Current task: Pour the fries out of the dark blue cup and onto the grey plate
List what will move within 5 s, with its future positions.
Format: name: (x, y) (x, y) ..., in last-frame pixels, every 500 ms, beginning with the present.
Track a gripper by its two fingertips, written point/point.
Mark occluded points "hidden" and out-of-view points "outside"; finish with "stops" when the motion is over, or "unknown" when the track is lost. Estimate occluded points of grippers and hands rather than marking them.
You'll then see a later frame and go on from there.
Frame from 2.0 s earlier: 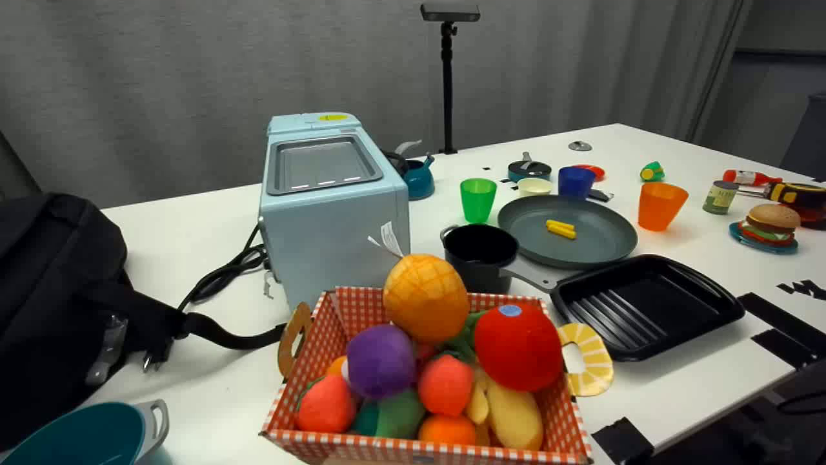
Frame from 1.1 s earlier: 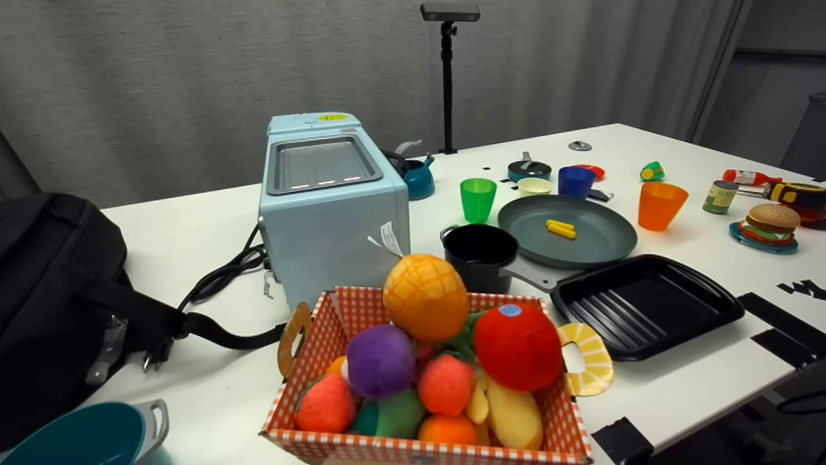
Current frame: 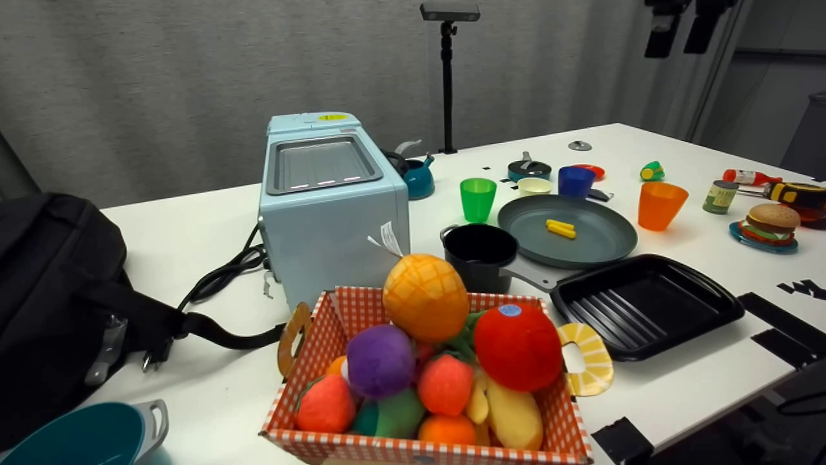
dark blue cup: (576, 183) (576, 183) (576, 183) (576, 183) (576, 183) (576, 183) (576, 183) (576, 183) (575, 182) (575, 178) (564, 161)
gripper: (694, 51)/(659, 57) (638, 92)/(603, 104) (630, 92)/(595, 106) (630, 93)/(595, 106) (629, 105)/(593, 118) (618, 131)/(579, 144) (616, 143)/(578, 155) (612, 159)/(575, 171) (606, 173)/(583, 181) (598, 173)/(594, 174) (573, 149)/(571, 149)

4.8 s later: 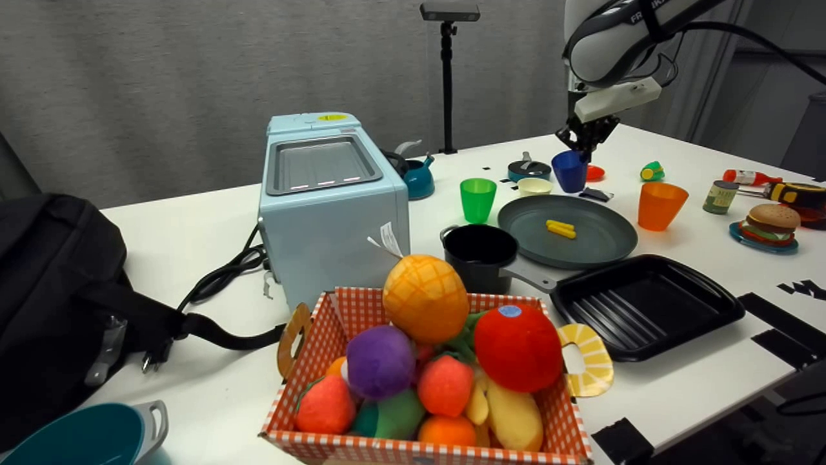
dark blue cup: (569, 171) (556, 146) (546, 126) (553, 133) (553, 128) (555, 91) (559, 47) (561, 20) (563, 0) hidden hidden
gripper: (587, 161)/(585, 162) (556, 130)/(554, 131) (561, 114)/(560, 115) (564, 123)/(563, 124) (565, 125)/(564, 126) (567, 84)/(565, 84) (576, 43)/(575, 44) (585, 9)/(584, 9) outside outside outside

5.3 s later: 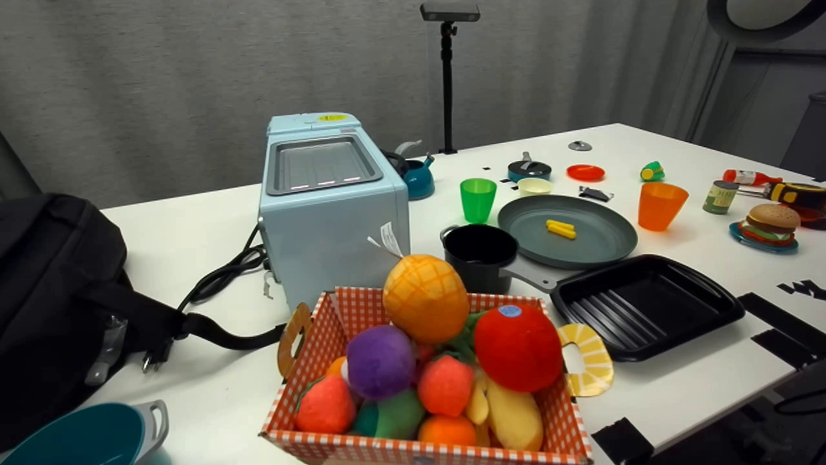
dark blue cup: hidden hidden hidden hidden hidden hidden hidden hidden (547, 67) (567, 136) (594, 170)
gripper: outside outside outside outside outside outside outside outside (564, 66)/(562, 66) (584, 131)/(582, 131) (615, 159)/(613, 159)

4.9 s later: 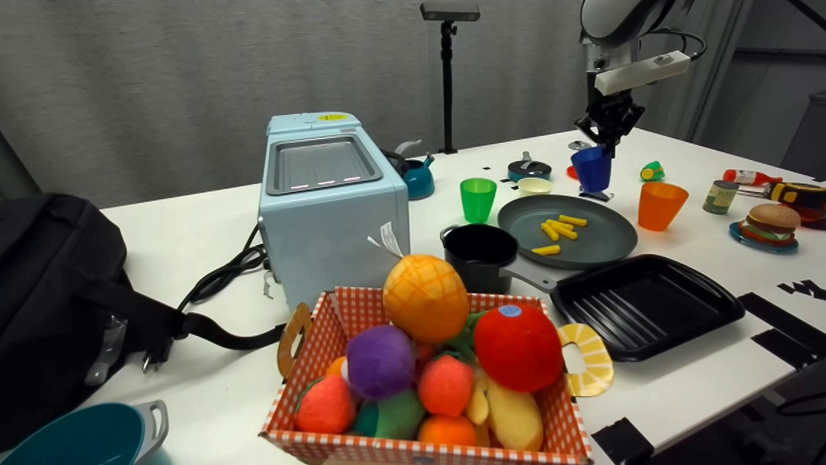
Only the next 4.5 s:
dark blue cup: (592, 169) (600, 173) (591, 183) stops
gripper: (611, 157)/(609, 158) (619, 162)/(618, 162) (609, 173)/(608, 174) (610, 165)/(593, 170) (615, 147)/(577, 158) (591, 113)/(554, 122) (603, 92)/(568, 100) (630, 81)/(597, 88) stops

